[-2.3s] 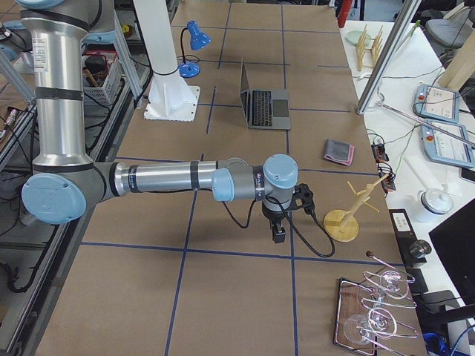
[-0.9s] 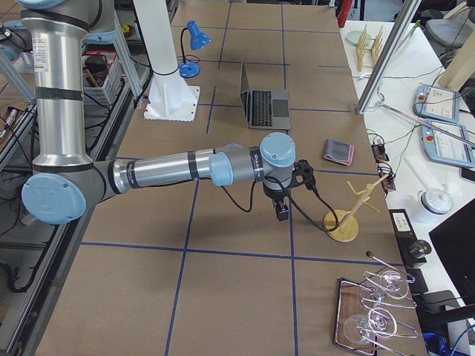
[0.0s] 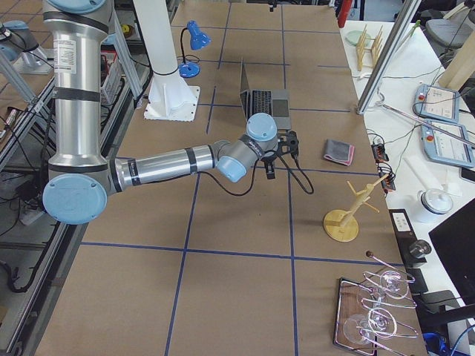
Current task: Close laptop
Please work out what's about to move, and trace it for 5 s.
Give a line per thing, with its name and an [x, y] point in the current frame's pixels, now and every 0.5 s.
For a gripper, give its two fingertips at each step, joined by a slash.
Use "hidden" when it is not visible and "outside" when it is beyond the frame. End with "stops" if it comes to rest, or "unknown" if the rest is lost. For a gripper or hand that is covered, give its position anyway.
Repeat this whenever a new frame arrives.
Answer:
robot's left gripper: [274, 12]/[271, 16] [257, 38]/[253, 39] [242, 52]/[239, 51] [231, 62]/[228, 59] [226, 66]/[223, 64] [224, 71]/[222, 70] [230, 70]/[230, 70] [230, 70]/[230, 70] [232, 71]/[231, 71] [235, 70]/[235, 70] [242, 70]/[242, 70]
robot's right gripper: [269, 153]/[272, 175] [254, 132]/[256, 152] [235, 119]/[236, 138] [218, 114]/[219, 131] [212, 106]/[213, 121] [215, 102]/[216, 107] [224, 101]/[224, 101] [230, 99]/[230, 99] [232, 98]/[232, 98] [237, 98]/[237, 98] [243, 98]/[243, 98]

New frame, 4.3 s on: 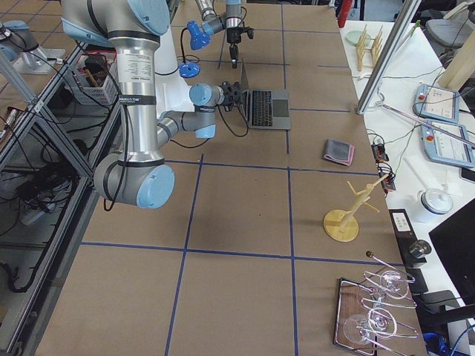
robot's left gripper: [234, 71]/[234, 71] [238, 70]/[238, 70] [246, 71]/[246, 71] [254, 72]/[254, 72] [258, 75]/[258, 75] [265, 80]/[265, 80] [271, 87]/[271, 87] [272, 88]/[272, 88] [272, 86]/[272, 87] [275, 68]/[276, 73] [278, 38]/[276, 47]
robot's right gripper: [234, 98]/[234, 98] [241, 99]/[241, 99] [246, 97]/[246, 97] [256, 97]/[256, 97] [265, 100]/[265, 100] [273, 106]/[273, 106] [277, 115]/[277, 115] [279, 117]/[279, 117] [282, 117]/[281, 126] [290, 125]/[289, 142] [292, 153]/[296, 170]

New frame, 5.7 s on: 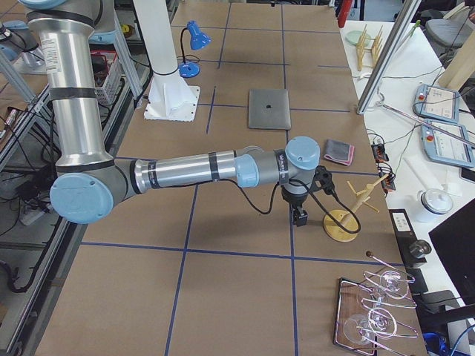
robot's left gripper: [275, 5]/[271, 12] [261, 3]/[259, 10] [255, 5]/[253, 10] stops
robot's right gripper: [285, 200]/[295, 223] [269, 220]/[273, 246] stops

